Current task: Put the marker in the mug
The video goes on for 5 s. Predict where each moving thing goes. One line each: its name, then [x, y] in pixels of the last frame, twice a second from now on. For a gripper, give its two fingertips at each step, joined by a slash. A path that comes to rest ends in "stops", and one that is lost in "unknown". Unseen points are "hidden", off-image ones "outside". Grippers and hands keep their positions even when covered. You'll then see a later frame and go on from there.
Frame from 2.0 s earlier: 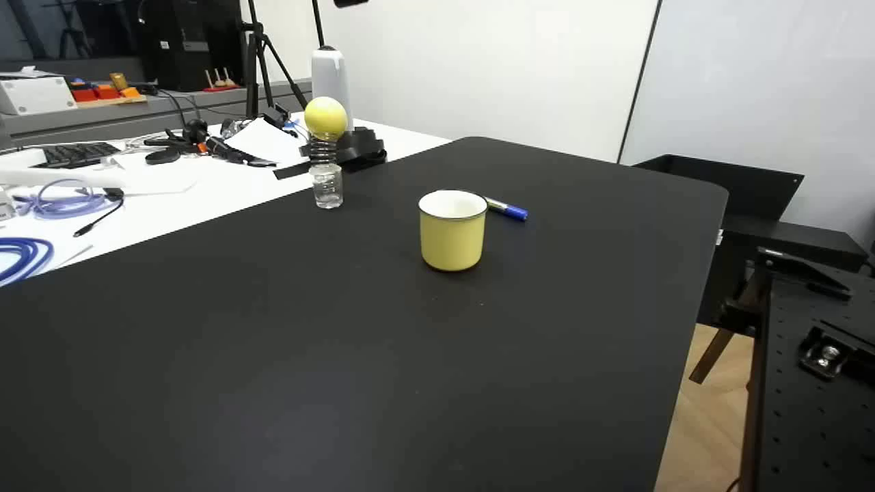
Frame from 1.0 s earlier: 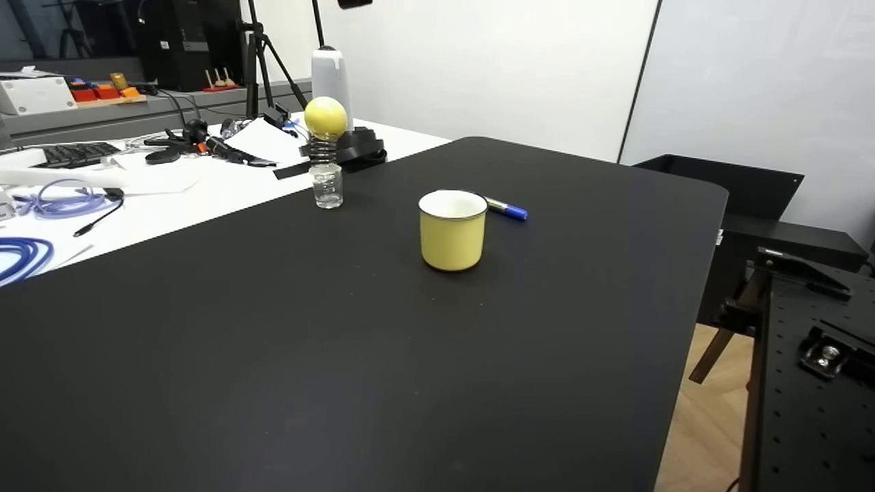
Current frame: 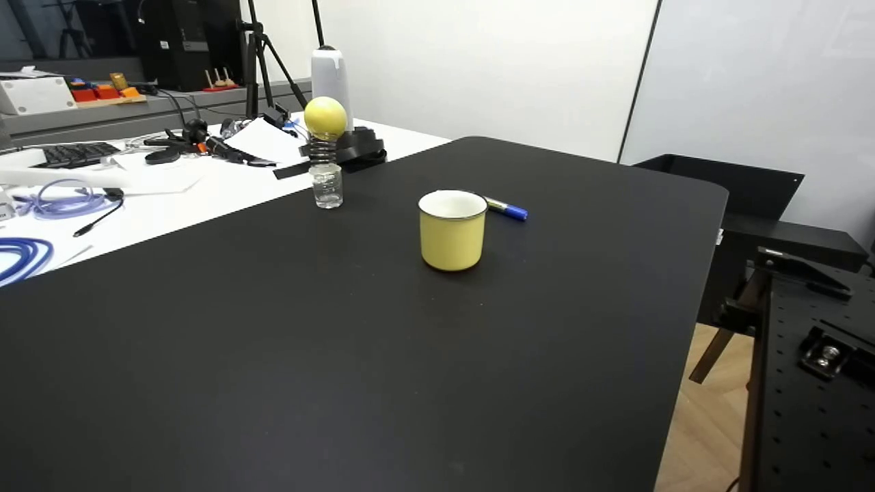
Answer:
gripper: outside outside [613, 18]/[577, 21] [605, 59]/[573, 64] [578, 74]/[544, 82] [540, 102]/[508, 111] [506, 159]/[481, 171] [498, 179]/[476, 190] [499, 190]/[479, 201] [496, 199]/[484, 207] [491, 202]/[487, 205]

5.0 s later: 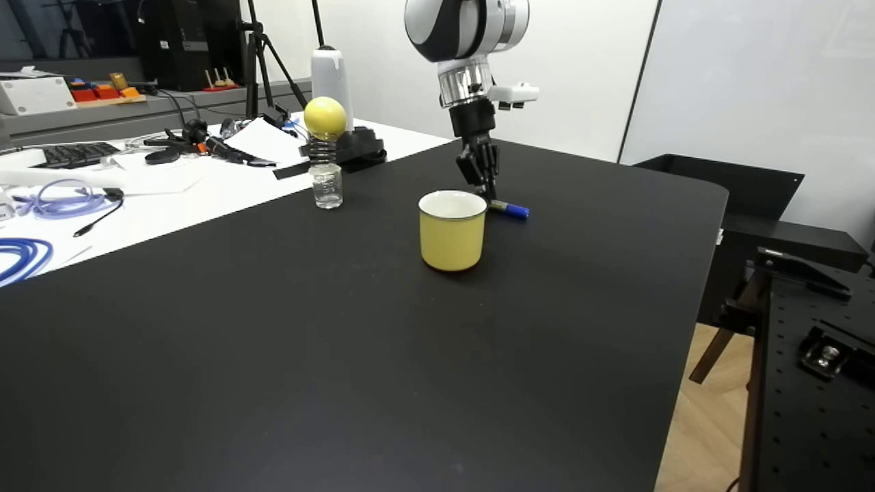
blue-capped marker: [496, 205] [495, 196] [492, 159] [483, 120] [488, 111] [499, 128] [496, 139] [488, 147] [481, 155] [477, 171] [479, 172]
gripper: [491, 202]/[487, 205] [490, 195]/[486, 198] [486, 156]/[482, 159] [475, 115]/[471, 118] [476, 112]/[473, 115] [489, 130]/[486, 132] [488, 162]/[485, 165] [476, 164]/[473, 166] [470, 161]/[467, 163] [467, 178]/[464, 180] [468, 180]/[465, 182]

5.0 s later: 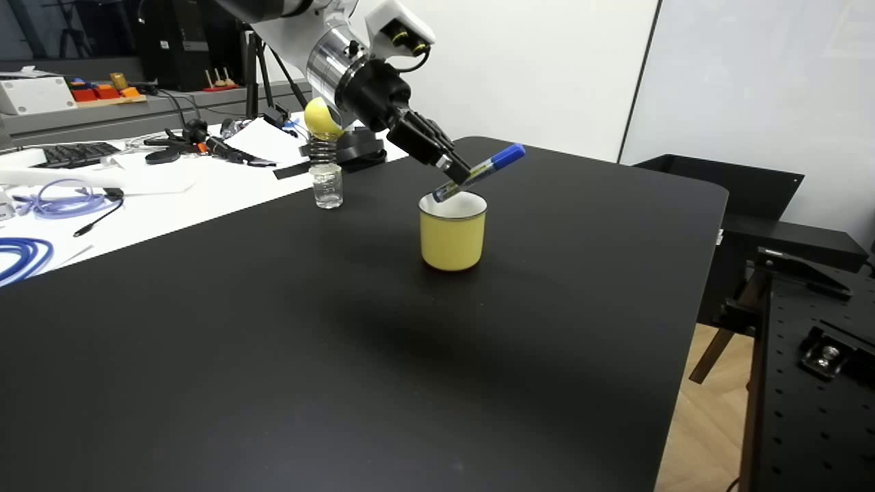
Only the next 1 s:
blue-capped marker: [479, 172] [489, 172] [464, 214]
gripper: [468, 180]/[465, 182] [477, 180]/[474, 182] [490, 185]/[479, 188]

